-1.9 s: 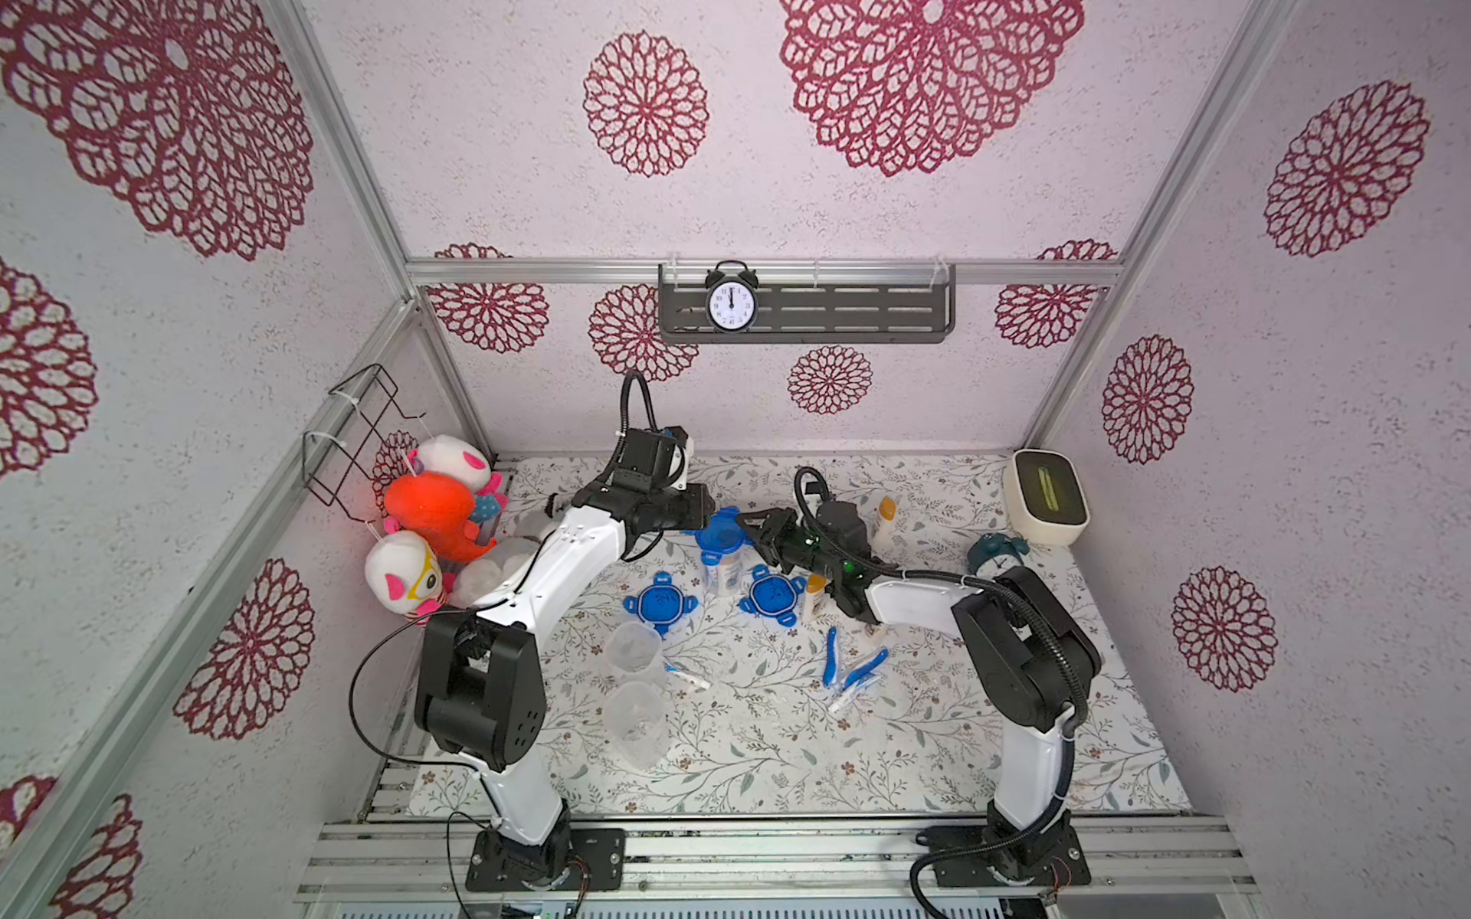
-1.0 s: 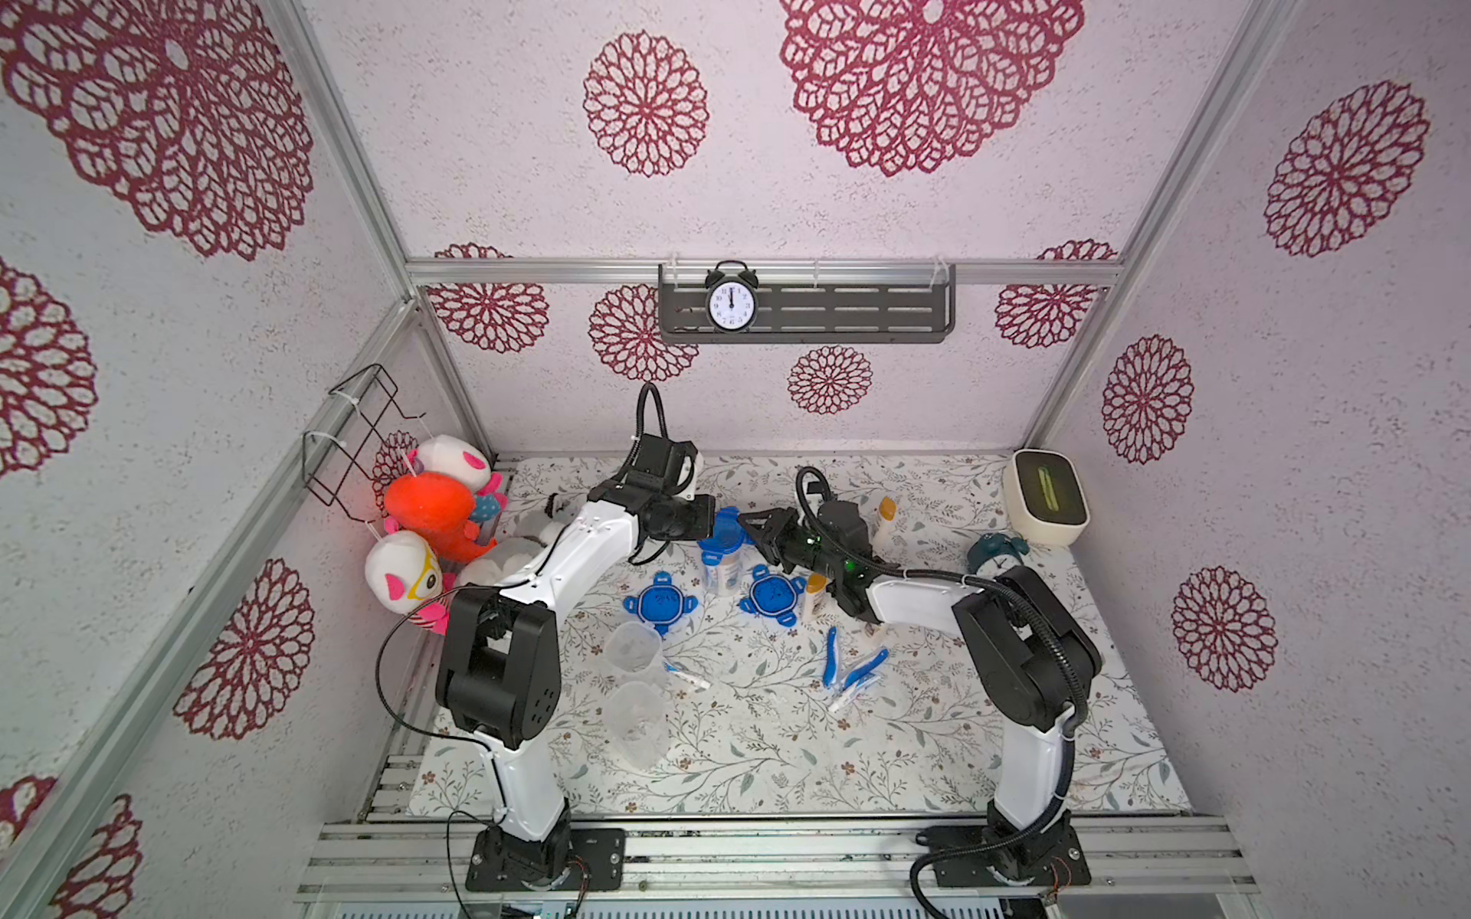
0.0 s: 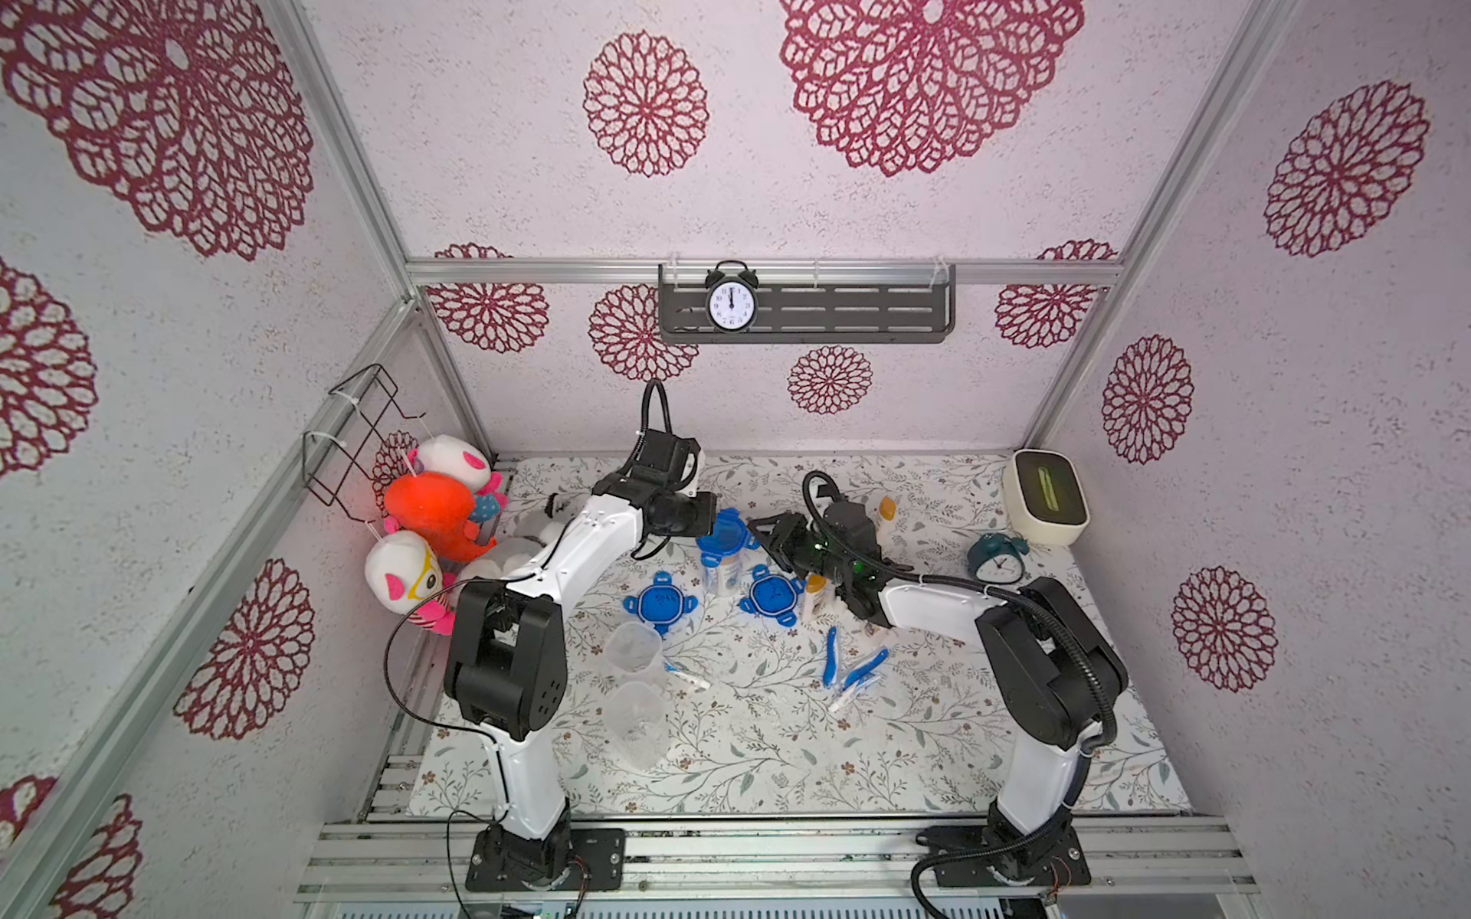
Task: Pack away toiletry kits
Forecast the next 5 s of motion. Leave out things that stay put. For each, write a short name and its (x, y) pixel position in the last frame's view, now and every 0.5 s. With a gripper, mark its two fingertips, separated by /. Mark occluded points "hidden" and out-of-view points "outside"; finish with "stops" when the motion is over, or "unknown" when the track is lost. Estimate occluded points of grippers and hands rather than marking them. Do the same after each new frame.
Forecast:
robot's left gripper: (707, 520)/(709, 520) (706, 518)/(718, 518) (686, 502)/(742, 508) (693, 521)/(749, 529) (694, 520)/(750, 529) (696, 528)/(751, 539) (696, 531)/(750, 542) (698, 533)/(748, 544) (697, 530)/(751, 543) (696, 521)/(750, 534) (645, 509)/(704, 511)
robot's right gripper: (751, 522)/(758, 533) (779, 508)/(793, 521) (808, 513)/(828, 526) (811, 522)/(834, 533) (811, 523)/(833, 534) (810, 523)/(832, 535) (814, 519)/(836, 531) (816, 518)/(837, 530) (814, 514)/(843, 532) (812, 514)/(850, 528) (761, 526)/(797, 498)

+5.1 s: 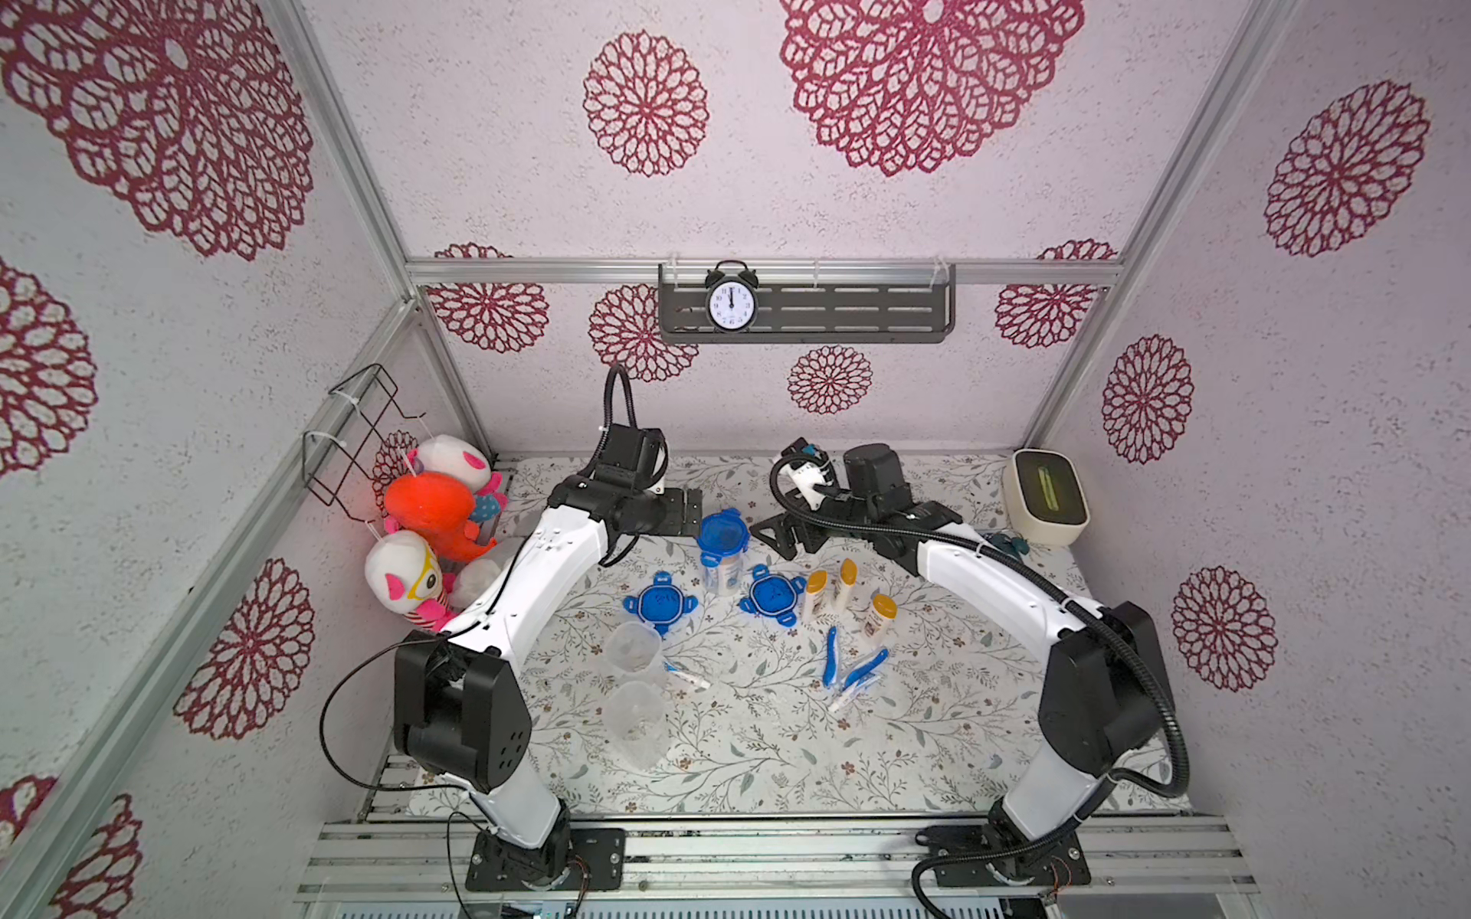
robot's left gripper: (644, 514)/(701, 515) (657, 517)/(709, 514) (660, 519)/(709, 515) (664, 526)/(710, 521) (666, 527)/(711, 522) (667, 528)/(711, 523) (666, 531)/(710, 526) (666, 530)/(710, 525) (665, 524)/(712, 518) (644, 518)/(695, 513) (607, 565)/(657, 560)
robot's right gripper: (751, 531)/(784, 499) (712, 549)/(739, 511) (704, 549)/(728, 511) (705, 556)/(727, 516) (705, 557)/(726, 518) (705, 556)/(723, 520) (711, 572)/(729, 539) (726, 589)/(746, 549) (730, 559)/(756, 519) (739, 551)/(776, 519) (802, 563)/(837, 543)

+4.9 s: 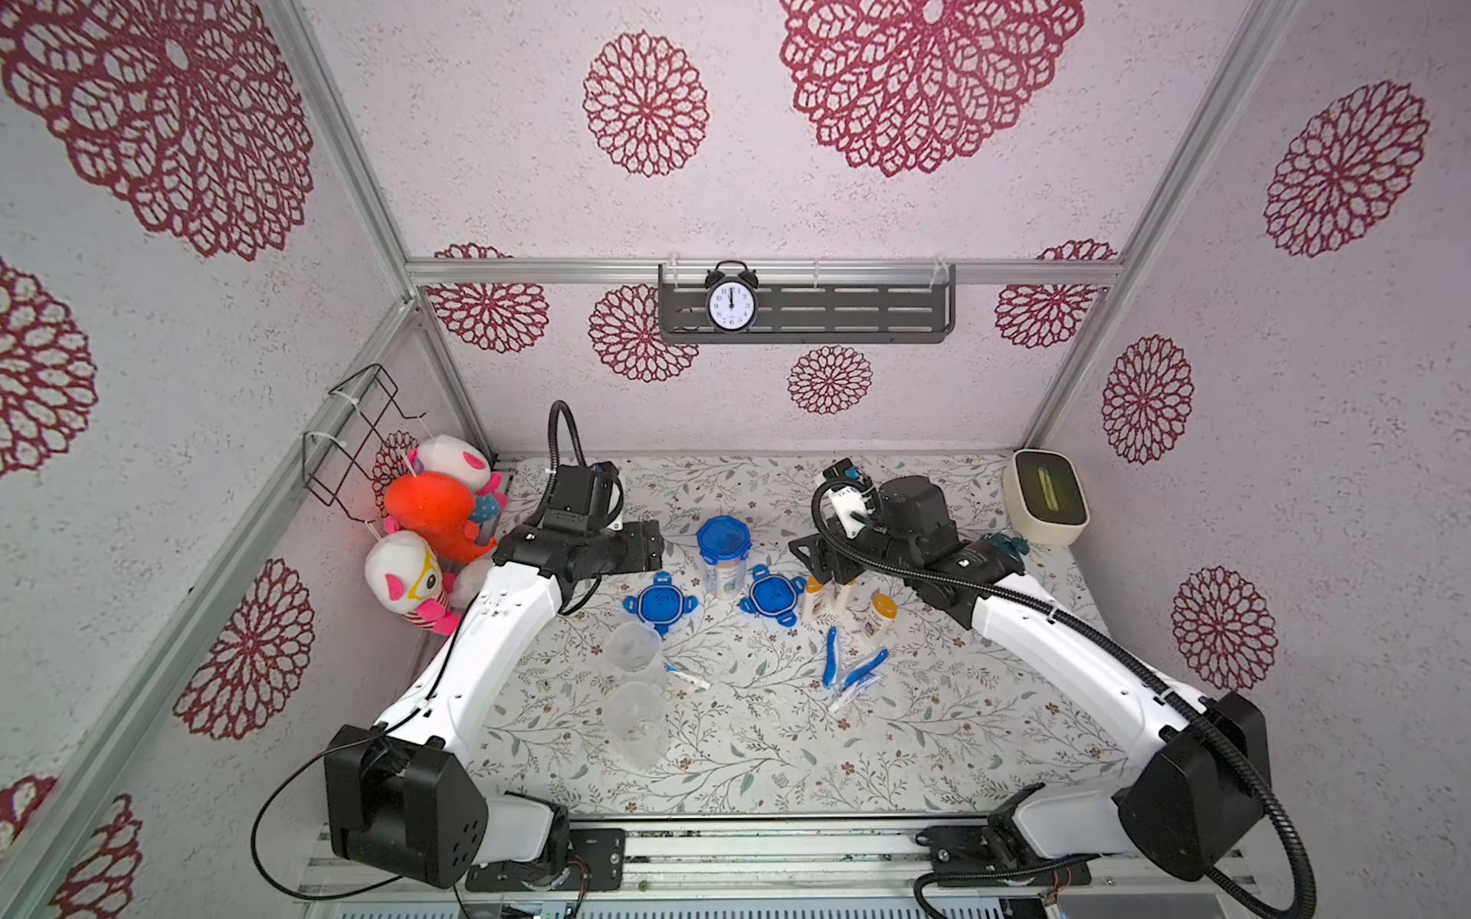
clear plastic container: (637, 657) (637, 657) (637, 657) (638, 656) (651, 638) (679, 598) (706, 610) (732, 622) stops
white bottle with orange cap: (876, 616) (876, 616) (876, 616) (876, 616) (876, 616) (876, 616) (876, 616) (876, 616) (876, 616) (874, 599) (803, 566)
robot's left gripper: (611, 550)/(661, 545) (585, 589)/(617, 586) (597, 634)/(625, 632) (599, 653)/(624, 652) (619, 651)/(627, 651) (656, 581)/(664, 583) (706, 597)/(713, 599) (716, 605)/(724, 609) (706, 596)/(740, 610) (663, 562)/(704, 573) (656, 581)/(693, 586)
robot's right gripper: (792, 547)/(828, 525) (827, 585)/(862, 569) (836, 581)/(870, 569) (828, 584)/(856, 579) (825, 600)/(851, 598) (836, 599)/(866, 597) (853, 588)/(892, 583) (866, 596)/(896, 590) (869, 608)/(895, 601) (876, 603)/(888, 599) (792, 555)/(801, 546)

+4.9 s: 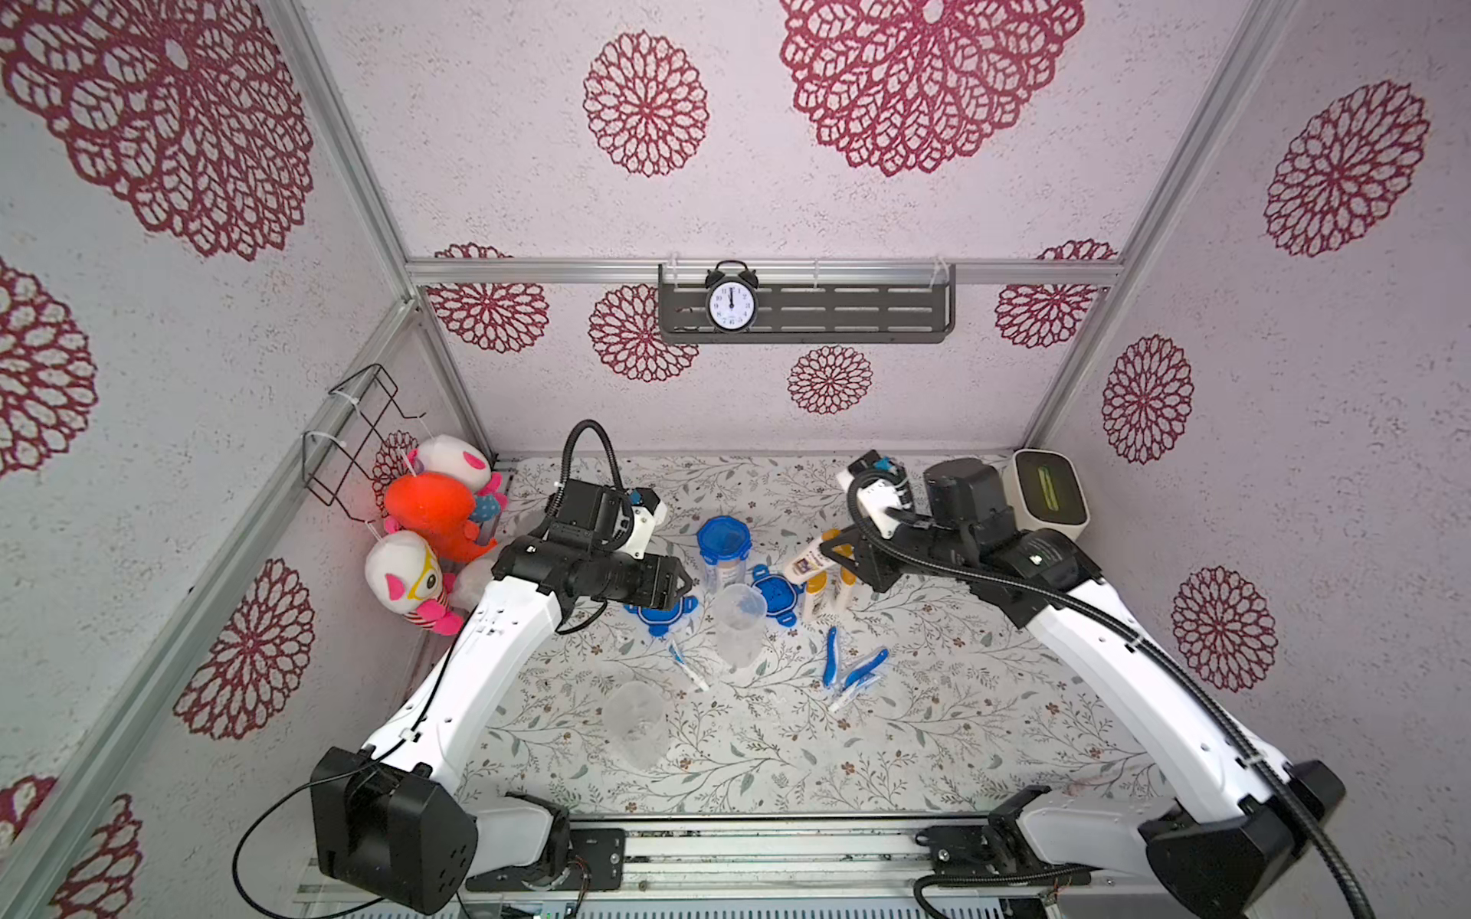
white bottle with orange cap: (811, 561) (767, 587) (744, 611) stops
white bottle with orange cap: hidden hidden (883, 524) (883, 524) (883, 524) (883, 524) (883, 524) (879, 522) (854, 519) (803, 551) (752, 584)
robot's right gripper: (821, 549)/(831, 541) (758, 574)/(767, 565) (729, 604)/(738, 594) (723, 604)/(740, 588) (846, 522)/(878, 506) (894, 488)/(921, 481) (874, 492)/(899, 492) (873, 507)/(886, 507) (839, 487)/(851, 483) (765, 541)/(773, 534) (747, 569)/(755, 561)

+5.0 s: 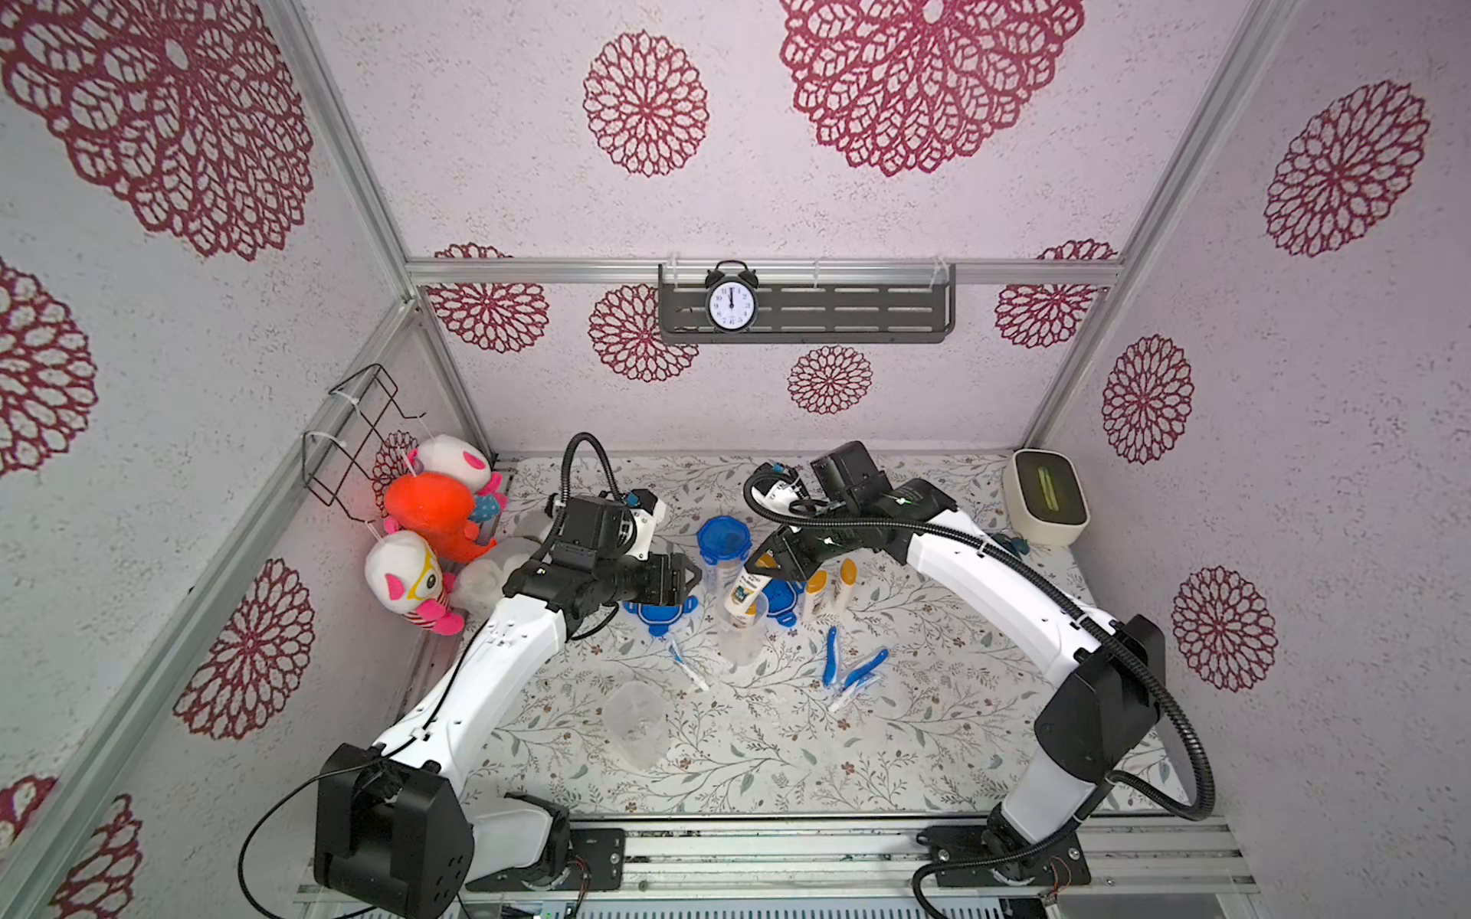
white bottle with orange cap: (752, 584) (748, 598) (745, 613) (745, 636) stops
blue folding toothbrush: (864, 669) (864, 669) (864, 669) (864, 669) (864, 669) (864, 669) (864, 669) (862, 669) (867, 670) (893, 627) (850, 610)
robot's left gripper: (661, 572)/(700, 575) (662, 573)/(700, 576) (662, 575)/(701, 578) (659, 575)/(698, 577) (661, 577)/(699, 579) (665, 574)/(702, 577) (667, 574)/(705, 578) (691, 579)/(721, 584) (698, 581)/(725, 588) (690, 579)/(720, 586) (662, 569)/(694, 569)
robot's right gripper: (747, 569)/(755, 561) (738, 587)/(747, 578) (728, 599)/(739, 588) (724, 596)/(737, 583) (842, 572)/(864, 568) (871, 654)/(901, 665) (863, 656)/(884, 668) (862, 645)/(881, 658) (869, 652)/(880, 659) (904, 606)/(914, 613) (823, 517)/(832, 515)

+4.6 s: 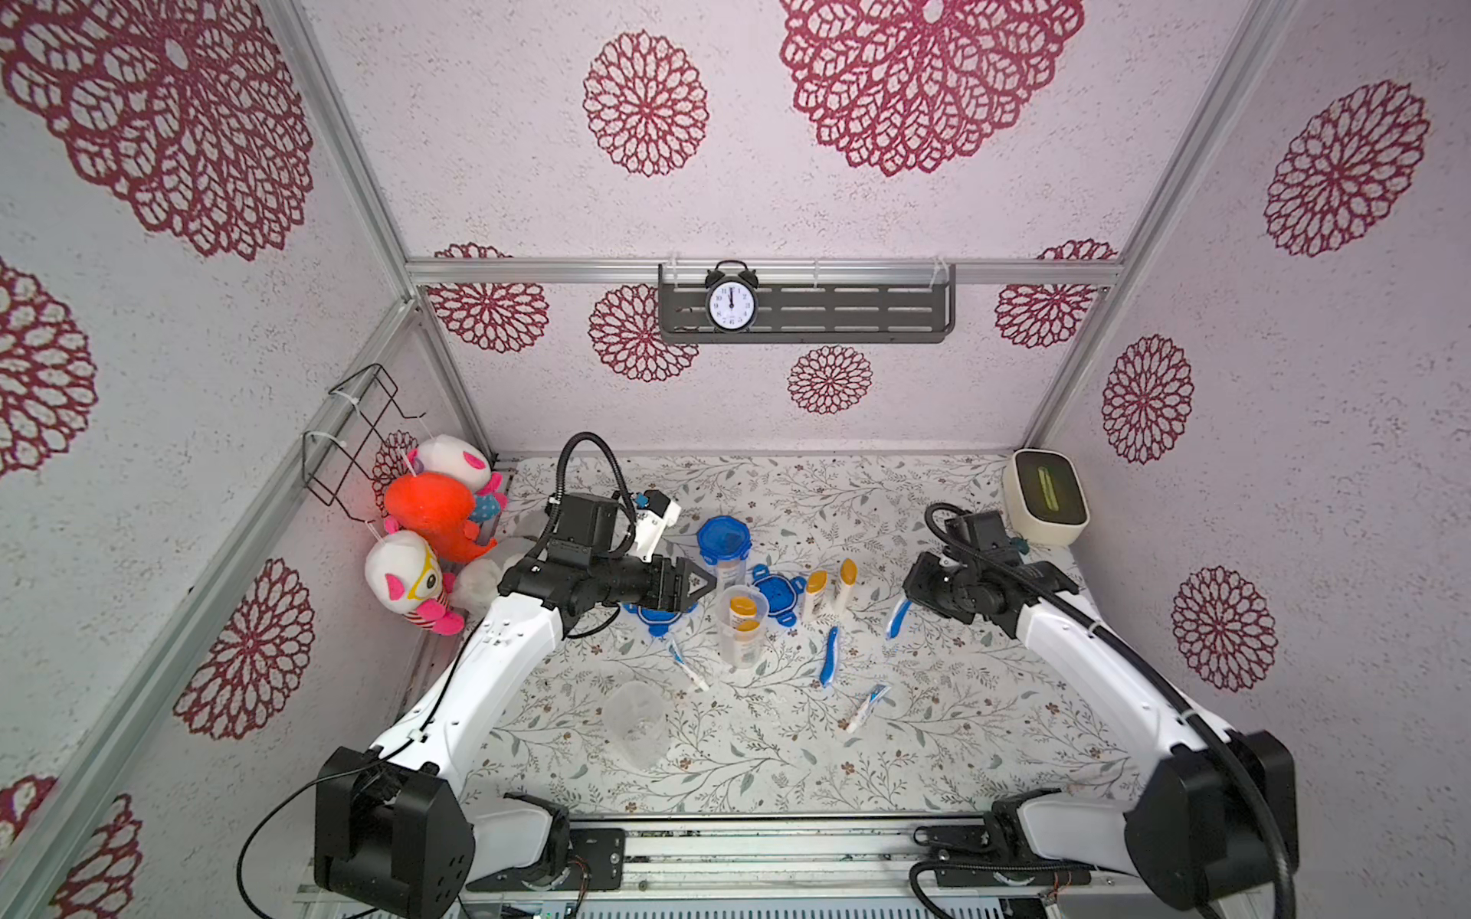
blue folding toothbrush: (899, 616) (838, 608) (777, 601) (730, 602) (733, 626) stops
small toothpaste tube: (687, 666) (687, 666) (687, 666) (687, 666) (687, 666) (687, 666) (687, 666) (687, 666) (687, 669) (653, 616) hidden
robot's left gripper: (683, 577)/(714, 583) (660, 569)/(693, 569) (655, 569)/(689, 568) (652, 568)/(687, 567) (638, 578)/(676, 569) (665, 636)/(692, 624) (668, 657)/(692, 643) (668, 664)/(689, 650) (675, 666)/(684, 659) (642, 599)/(648, 596) (686, 531)/(692, 532)
robot's right gripper: (905, 585)/(915, 590) (792, 512)/(801, 509) (730, 549)/(737, 542) (722, 576)/(729, 569) (731, 575)/(748, 562) (821, 537)/(841, 535) (838, 557)/(857, 557) stops

